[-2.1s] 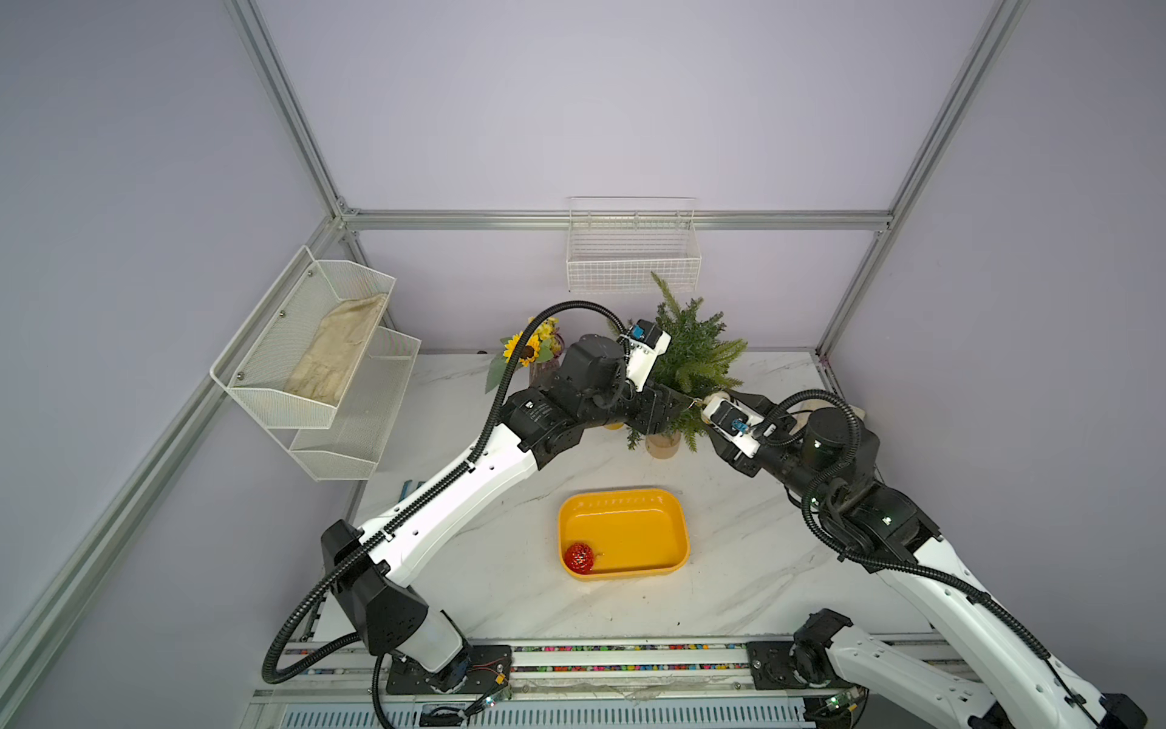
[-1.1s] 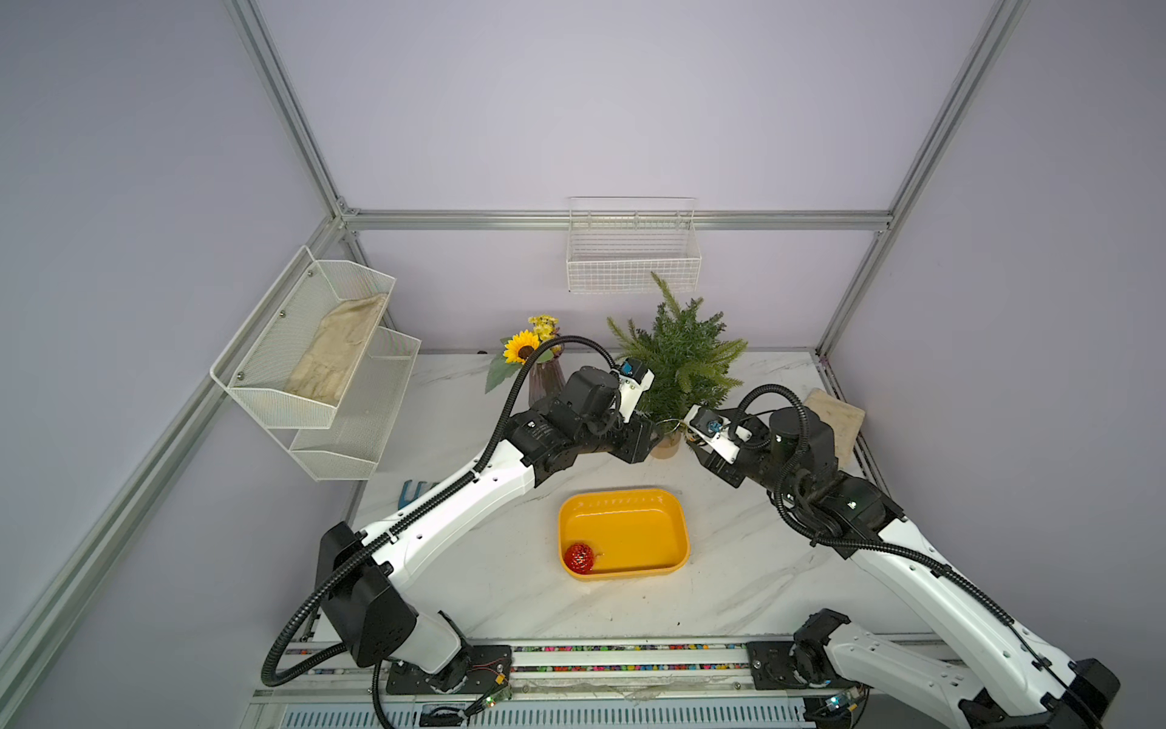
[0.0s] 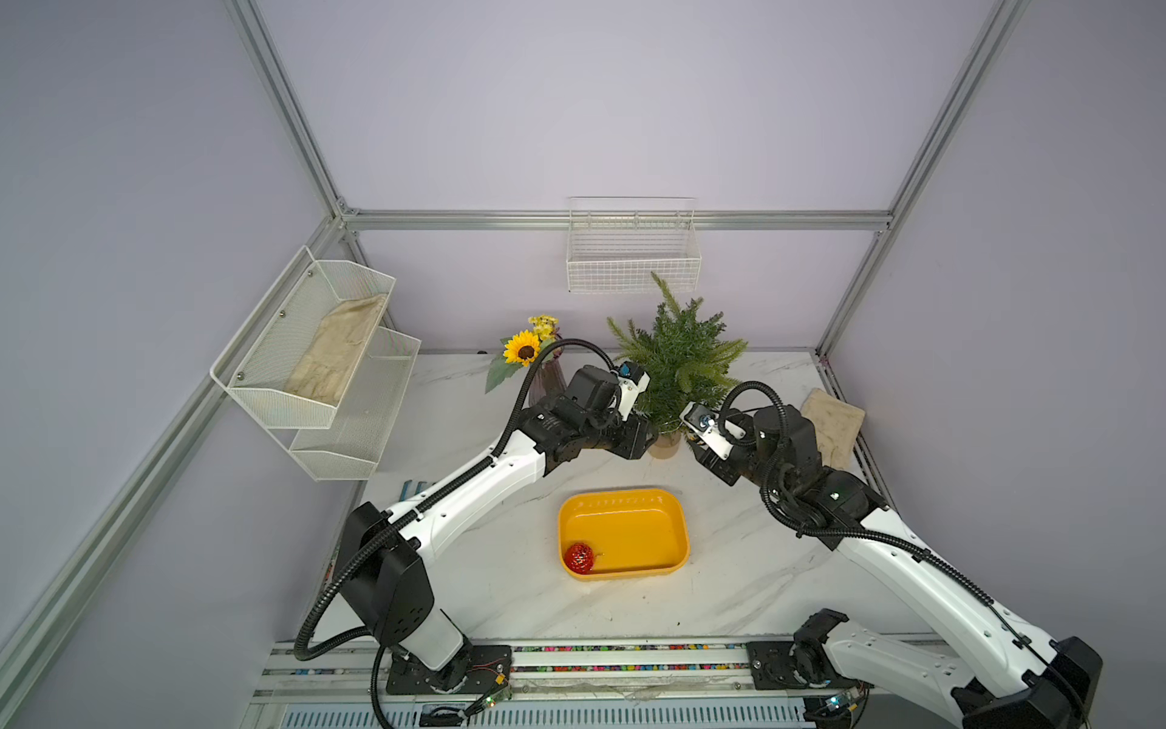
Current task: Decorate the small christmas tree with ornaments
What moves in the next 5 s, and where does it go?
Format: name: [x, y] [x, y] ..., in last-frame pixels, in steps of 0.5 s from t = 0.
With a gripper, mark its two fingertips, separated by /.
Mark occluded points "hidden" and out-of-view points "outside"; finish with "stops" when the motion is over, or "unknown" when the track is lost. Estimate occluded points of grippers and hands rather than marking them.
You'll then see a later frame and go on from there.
robot's left gripper: [637, 429]/[657, 436] [640, 427]/[660, 434] [642, 428]/[662, 434] [630, 406]/[654, 414] [648, 408]/[677, 420] [648, 400]/[678, 412] [650, 410]/[669, 418] [650, 406]/[666, 413] [646, 414]/[662, 420] stops
robot's right gripper: [690, 441]/[710, 415] [691, 453]/[711, 427] [686, 464]/[705, 438] [685, 458]/[704, 432] [684, 440]/[705, 414] [683, 441]/[703, 415] [684, 441]/[704, 415] [685, 442]/[705, 416] [685, 444]/[704, 418] [685, 445]/[705, 419] [681, 463]/[699, 437]

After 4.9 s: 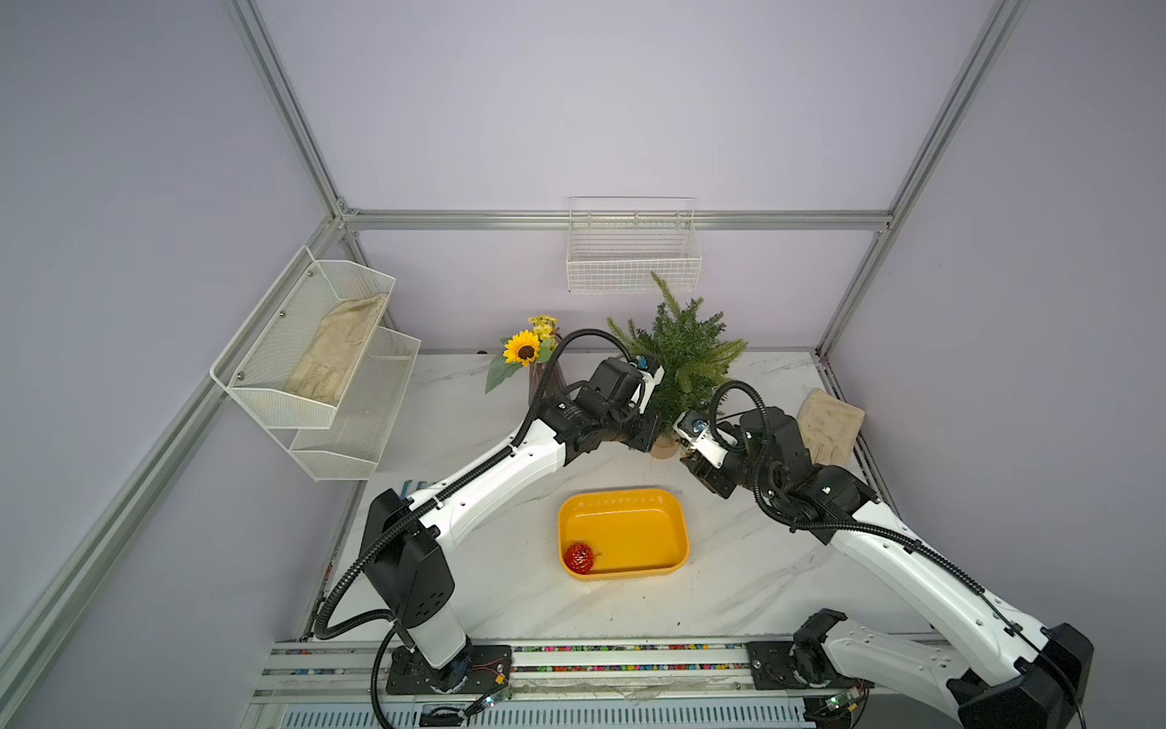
red ball ornament: [579, 556] [579, 556] [579, 556] [579, 556] [579, 556] [579, 556] [578, 554] [578, 553] [578, 553] [578, 552] [588, 518]
shiny metallic ball ornament: hidden hidden hidden [672, 463] [660, 455] [651, 448] [652, 448] [658, 451] [663, 453] [669, 456] hidden
robot's left gripper: [649, 422]/[664, 428] [650, 420]/[667, 427] [649, 425]/[669, 433] [628, 425]/[649, 435] [532, 436]/[556, 438] [508, 459]/[531, 459] [512, 460]/[534, 460] [514, 460]/[536, 460] [516, 461]/[537, 461] stops
robot's right gripper: [682, 460]/[701, 434] [676, 468]/[696, 439] [674, 471]/[697, 438] [652, 492]/[667, 459] [610, 560]/[606, 523] [592, 564]/[579, 531] [581, 568]/[568, 536] [583, 563]/[573, 533] [584, 568]/[575, 535] [582, 568]/[575, 540] [587, 533]/[585, 502]

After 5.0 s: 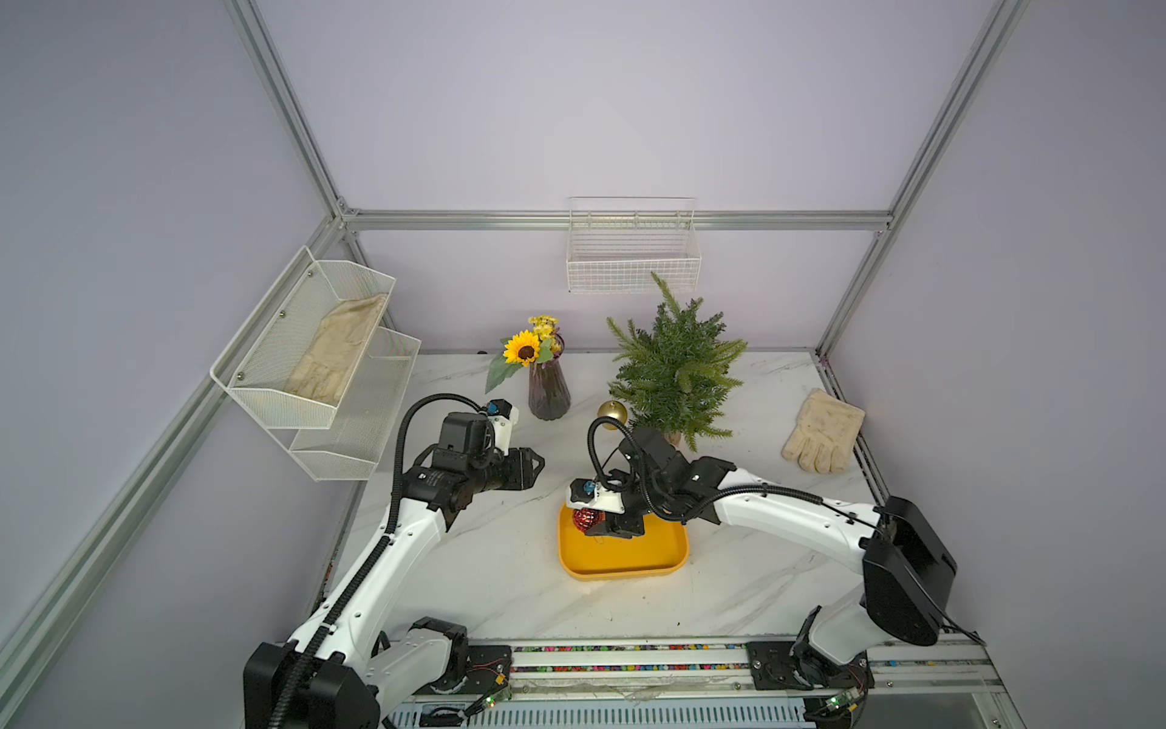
red ball ornament: [588, 518] [607, 451] [663, 364] [737, 330] [755, 325] [763, 323] [765, 331] [765, 342] [758, 353] [747, 365] [740, 372]
robot's left gripper: [523, 463]/[544, 463] [538, 446]/[556, 447] [554, 418]/[571, 420] [560, 421]/[577, 422] [564, 421]/[580, 422] [564, 420]/[580, 420] [564, 420]/[580, 421] [565, 420]/[581, 421] [555, 417]/[581, 418] [491, 417]/[537, 412] [443, 447]/[489, 442]
robot's right gripper: [587, 533]/[585, 502] [599, 474]/[609, 446] [649, 364]/[671, 347] [727, 331]/[751, 324] [742, 324]/[765, 322] [751, 321]/[774, 321] [754, 326]/[777, 328] [754, 338]/[776, 341] [750, 344]/[781, 349] [766, 350]/[809, 364] [757, 419]/[798, 432]

